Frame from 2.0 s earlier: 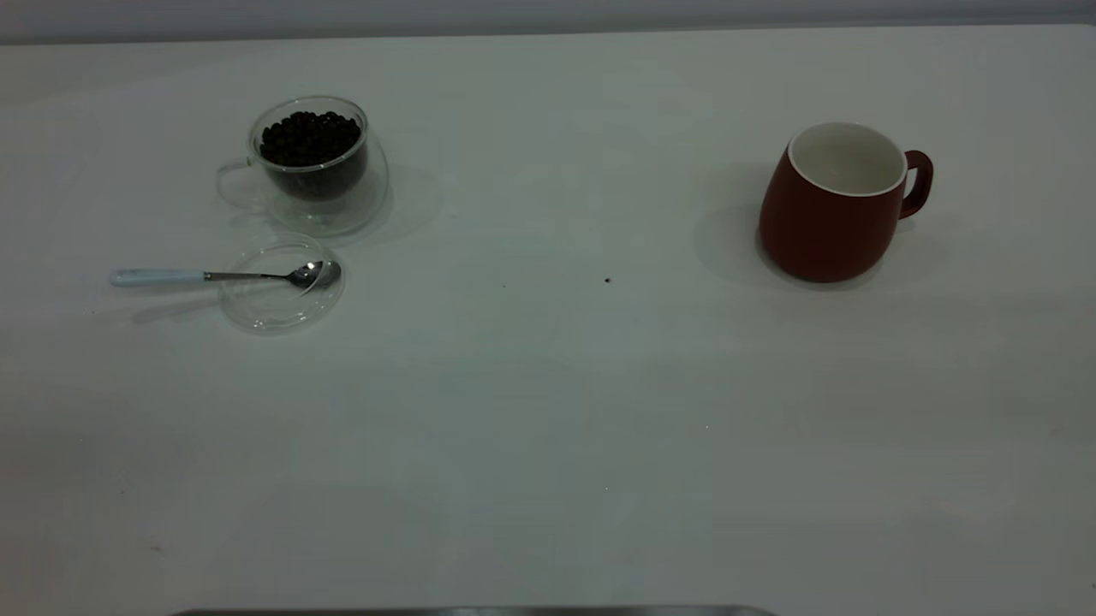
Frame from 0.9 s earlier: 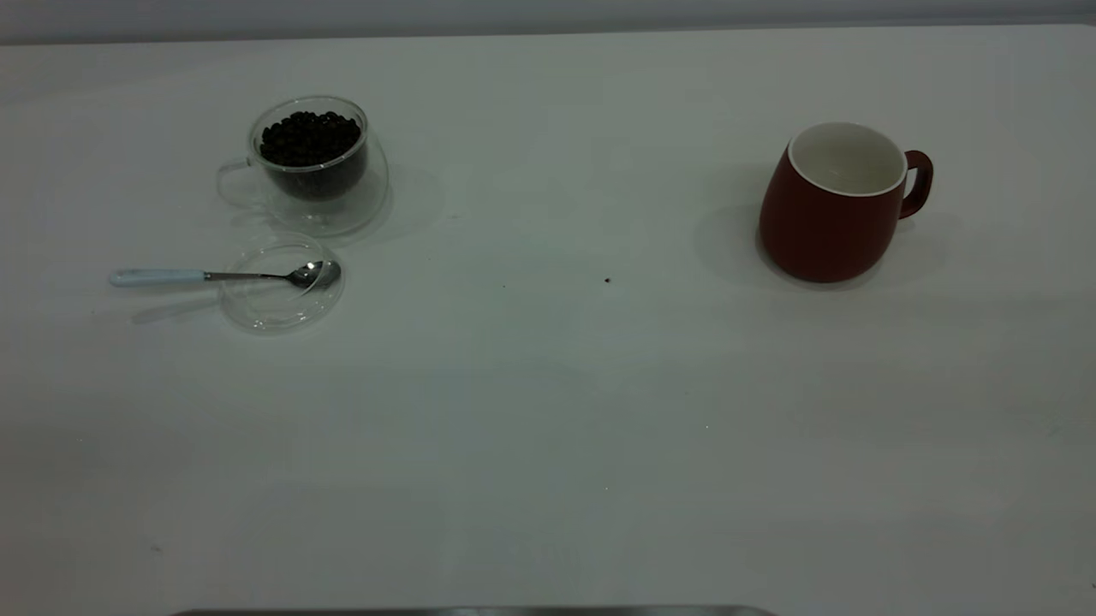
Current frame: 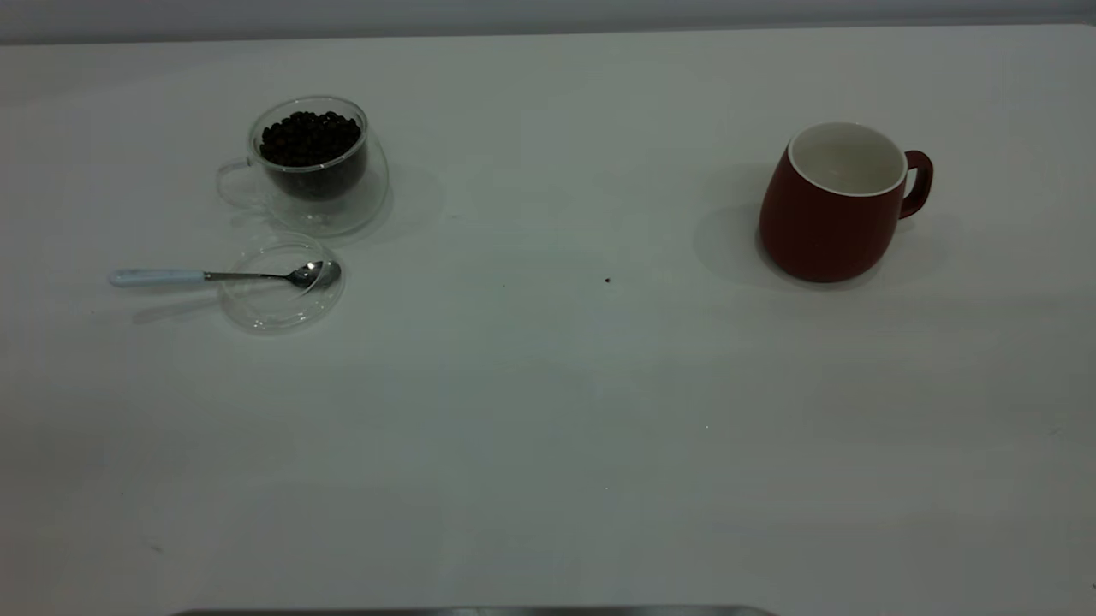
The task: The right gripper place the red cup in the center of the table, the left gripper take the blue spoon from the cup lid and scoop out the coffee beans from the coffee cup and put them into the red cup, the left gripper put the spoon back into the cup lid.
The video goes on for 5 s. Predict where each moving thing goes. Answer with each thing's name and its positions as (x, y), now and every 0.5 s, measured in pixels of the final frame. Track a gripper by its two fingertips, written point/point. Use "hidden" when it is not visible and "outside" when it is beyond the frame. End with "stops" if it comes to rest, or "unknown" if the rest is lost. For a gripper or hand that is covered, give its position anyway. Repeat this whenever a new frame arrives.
red mug: (839, 202) (839, 202) (839, 202) (839, 202) (836, 202) (827, 201) (811, 200) (719, 202) (626, 203) (589, 204) (589, 204)
robot's right gripper: outside outside outside outside (1058, 169)/(1093, 116) (957, 196)/(976, 143) (892, 206)/(903, 153) (758, 230)/(766, 173) (629, 194)/(646, 136) outside outside

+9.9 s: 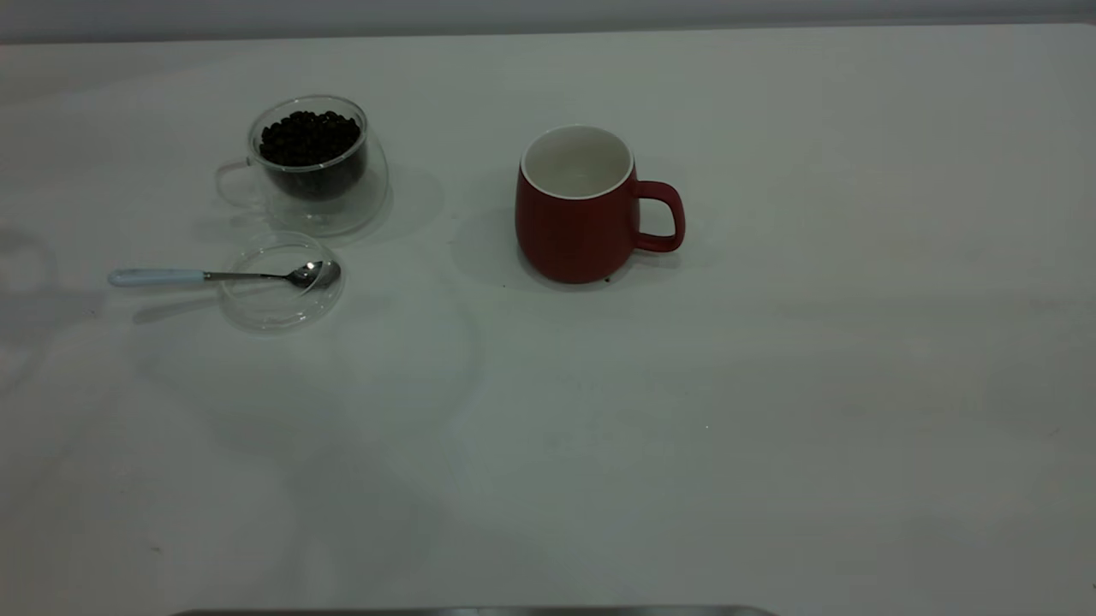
blue-handled spoon: (226, 275) (226, 275) (226, 275) (226, 275) (226, 275) (226, 273) (220, 266) (182, 244) (133, 182) (146, 134) (197, 72)
robot's left gripper: outside outside/(6, 166) (79, 297)/(98, 247) (140, 303)/(145, 250) (161, 288)/(163, 241) (162, 280)/(162, 243) (162, 268)/(162, 257) (108, 248)/(109, 237) (49, 161)/(52, 149) (72, 118)/(75, 106) (127, 37)/(130, 26)

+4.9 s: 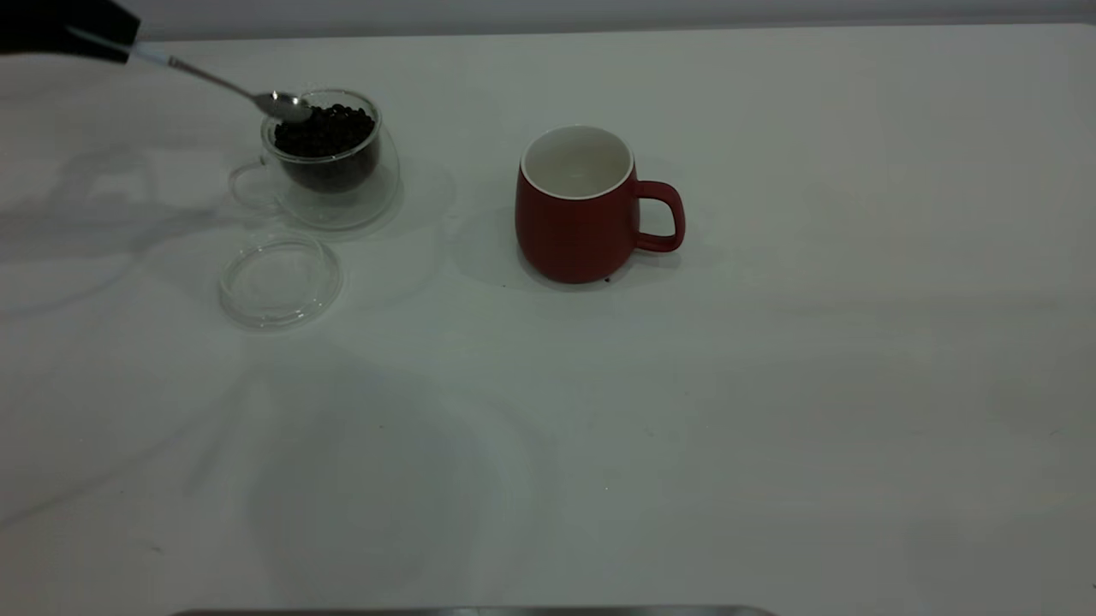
blue-handled spoon: (190, 70) (233, 83) (235, 82) (244, 96) (255, 106) (210, 103) (196, 64) (215, 32) (298, 15) (425, 38) (476, 58)
robot's left gripper: (119, 43)/(123, 31) (185, 54)/(186, 49) (177, 45)/(180, 42) (199, 81)/(202, 77) (200, 88)/(205, 77) (147, 86)/(150, 73) (123, 48)/(125, 35) (134, 25)/(135, 10) outside (368, 15)/(372, 2) (415, 32)/(419, 21)

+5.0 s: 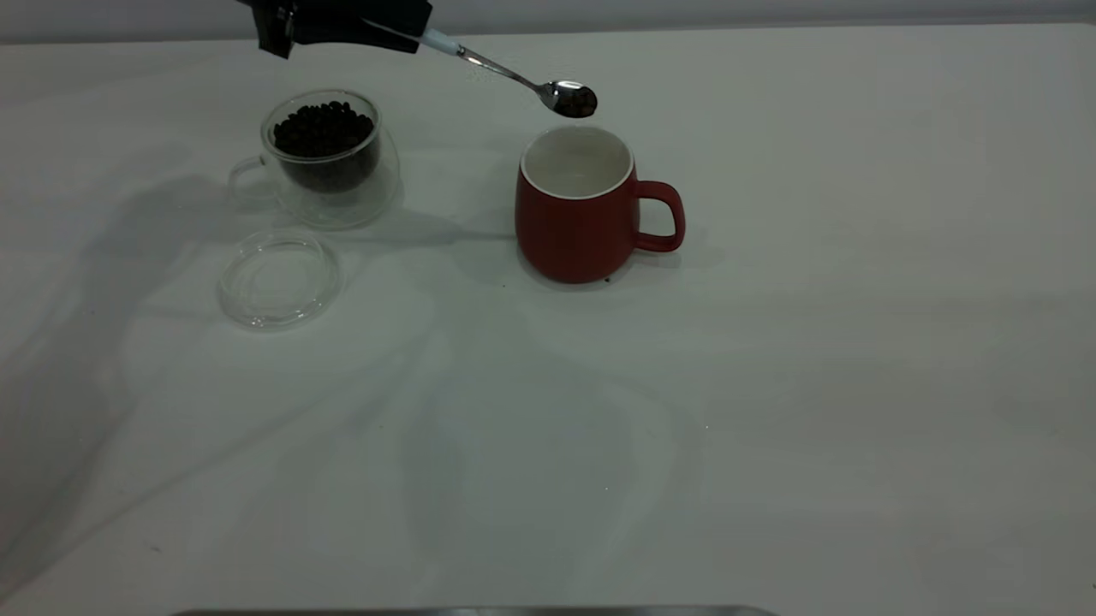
blue-handled spoon: (479, 60) (479, 59) (453, 52) (312, 58) (186, 144) (145, 216) (172, 246) (193, 256) (213, 258) (228, 280) (230, 282)
robot's left gripper: (416, 33)/(420, 22) (417, 30)/(419, 25) (389, 21)/(392, 12) outside (32, 129)/(32, 115) (69, 227)/(70, 215) (97, 245)/(98, 233) (153, 257)/(156, 246) (150, 263)/(161, 232) (87, 257)/(121, 222) outside

